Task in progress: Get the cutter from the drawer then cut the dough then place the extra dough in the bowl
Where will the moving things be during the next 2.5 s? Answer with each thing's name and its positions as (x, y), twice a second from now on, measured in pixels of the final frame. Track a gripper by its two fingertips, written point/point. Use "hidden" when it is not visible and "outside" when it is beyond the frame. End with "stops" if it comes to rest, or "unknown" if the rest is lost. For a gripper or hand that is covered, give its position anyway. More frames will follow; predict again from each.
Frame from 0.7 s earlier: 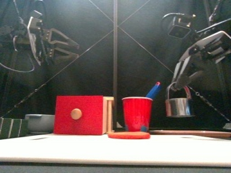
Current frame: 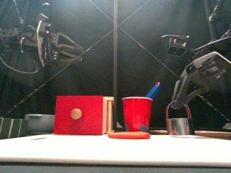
left gripper: (83, 50)/(82, 60) (91, 59)/(87, 66) (94, 76)/(90, 79) (100, 92)/(94, 94) (103, 100)/(98, 101) (103, 100)/(98, 102)
right gripper: (174, 108)/(171, 106) (155, 92)/(152, 90) (122, 94)/(120, 92) (87, 103)/(87, 100) (70, 113)/(72, 111) (73, 116)/(75, 115)

